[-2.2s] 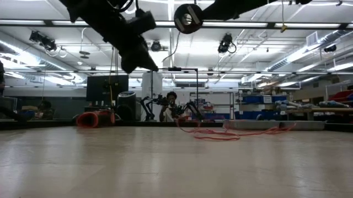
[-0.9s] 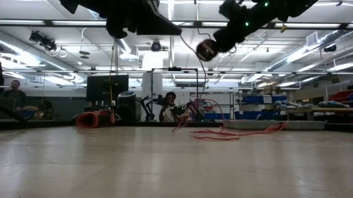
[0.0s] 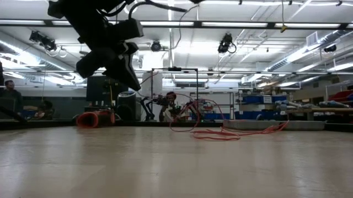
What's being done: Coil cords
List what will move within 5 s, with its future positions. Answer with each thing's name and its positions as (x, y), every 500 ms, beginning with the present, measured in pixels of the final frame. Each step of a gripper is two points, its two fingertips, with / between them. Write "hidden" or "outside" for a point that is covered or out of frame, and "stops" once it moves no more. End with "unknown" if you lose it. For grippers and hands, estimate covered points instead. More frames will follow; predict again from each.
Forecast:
black spool: (196, 0) (210, 8) (229, 61) (212, 43) (208, 26) (207, 27) (206, 27) (208, 33) (207, 30) (198, 31) (195, 31)
red cord: (212, 114) (212, 118) (225, 124) (221, 122) (218, 120) stops
robot's left gripper: (138, 89)/(138, 89) (135, 86)/(135, 86) (158, 57)/(160, 59) outside (199, 3)/(201, 1) (199, 23)/(201, 22) (199, 25)/(200, 25) (196, 23)/(197, 24) (191, 22)/(192, 22) stops
robot's right gripper: outside (220, 6)/(220, 6) (236, 55)/(236, 55) (221, 40)/(221, 40) (216, 20)/(216, 20) (215, 27)/(215, 27) (214, 24)/(214, 24) (216, 30)/(216, 30) (216, 29)/(216, 29) (204, 30)/(204, 30) (203, 27)/(203, 27)

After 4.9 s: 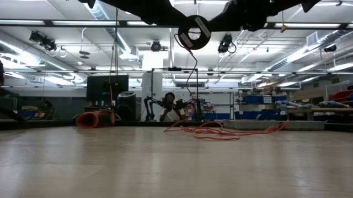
black spool: (195, 32) (195, 30) (198, 20) (200, 13) (198, 12) (195, 10) (192, 11) (190, 12) (190, 13) (190, 15) (192, 21)
robot's left gripper: (191, 24)/(192, 24) (192, 24)/(192, 24) (191, 24)/(191, 24) (194, 4)/(194, 4) (193, 6)/(193, 6) (189, 1)/(189, 1) (185, 3)/(185, 3) (182, 4)/(182, 4) (182, 2)/(182, 2) outside (187, 15)/(187, 15)
robot's right gripper: (203, 28)/(203, 28) (202, 22)/(202, 22) (221, 15)/(221, 16) (208, 36)/(207, 38) (199, 29)/(198, 33) (202, 31)/(201, 35) (206, 20)/(205, 25) (204, 21)/(203, 27) (204, 21)/(203, 27) (203, 28)/(203, 34) (198, 62)/(198, 67)

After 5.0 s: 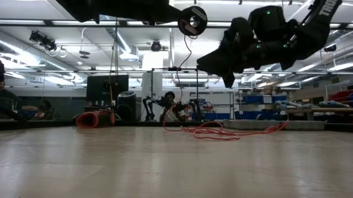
black spool: (192, 21) (192, 31) (192, 26) (191, 30) (190, 33) (189, 33) (190, 28) (192, 23) (191, 11) (190, 2) (190, 1)
robot's left gripper: (187, 15)/(187, 15) (188, 26)/(188, 26) (187, 22)/(187, 22) (187, 26)/(187, 26) (185, 29)/(185, 29) (182, 29)/(182, 29) (183, 27)/(183, 27) (185, 24)/(185, 24) (184, 2)/(184, 2) outside outside
robot's right gripper: (198, 62)/(198, 67) (200, 60)/(199, 65) (197, 49)/(196, 53) (195, 45)/(195, 47) (197, 50)/(197, 48) (191, 39)/(193, 38) (191, 38)/(193, 37) (191, 32)/(194, 33) (194, 41)/(197, 41) (185, 49)/(188, 51) (184, 49)/(186, 51)

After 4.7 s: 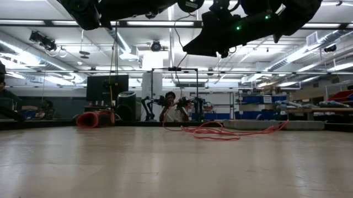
black spool: (190, 1) (189, 0) (188, 0) hidden (188, 2) (184, 20) (193, 17) (188, 37) (183, 46) (179, 47) (179, 37)
red cord: (215, 117) (215, 117) (215, 117) (215, 116) (216, 117) (219, 119) (225, 119) (229, 117) (228, 112) (226, 109) (223, 109)
robot's left gripper: outside outside outside outside outside (177, 22)/(177, 22) (188, 8)/(188, 8) (184, 31)/(184, 31) (180, 37)/(180, 37) (177, 40)/(177, 40) (176, 30)/(176, 30)
robot's right gripper: (184, 49)/(188, 52) (184, 50)/(186, 52) (185, 51)/(186, 52) (186, 52)/(186, 52) (188, 51)/(188, 51) (200, 62)/(200, 62) (228, 67)/(228, 67) (238, 41)/(238, 41) (236, 13)/(236, 13) outside outside

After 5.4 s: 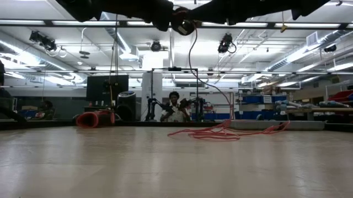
black spool: (184, 21) (188, 4) (186, 21) (184, 38) (186, 21) (190, 6) (189, 2) (188, 0) (187, 0) (185, 0) (185, 0)
robot's left gripper: (179, 14)/(179, 14) outside (183, 3)/(183, 3) (180, 31)/(180, 31) (181, 15)/(181, 15) outside outside outside outside outside outside
robot's right gripper: (188, 16)/(188, 16) (194, 40)/(194, 40) (218, 47)/(218, 47) (209, 11)/(209, 11) (185, 23)/(185, 23) (183, 31)/(183, 31) (202, 52)/(203, 51) (205, 68)/(206, 68) (208, 72)/(209, 73) (203, 56)/(204, 60) (189, 59)/(190, 63)

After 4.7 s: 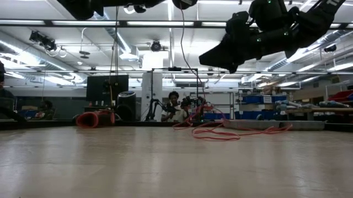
black spool: (184, 0) (185, 0) (185, 0) (186, 2) (187, 9) (183, 31) (178, 42) (179, 35) (182, 24) (184, 16) (184, 18)
red cord: (221, 117) (221, 117) (221, 117) (222, 116) (224, 115) (231, 107) (229, 97) (217, 97) (208, 101) (207, 108) (212, 109)
robot's left gripper: outside outside outside outside (181, 1)/(181, 1) (177, 28)/(177, 28) (174, 37)/(174, 37) (175, 32)/(175, 32) (177, 20)/(177, 20) (176, 10)/(176, 10) (178, 12)/(178, 12)
robot's right gripper: (200, 59)/(201, 62) (184, 48)/(184, 51) (183, 59)/(184, 61) (185, 64)/(185, 64) (201, 72)/(201, 72) (216, 40)/(216, 40) (205, 19)/(205, 19) (191, 15)/(191, 15) (175, 22)/(175, 22) (180, 45)/(180, 45) (197, 49)/(197, 49)

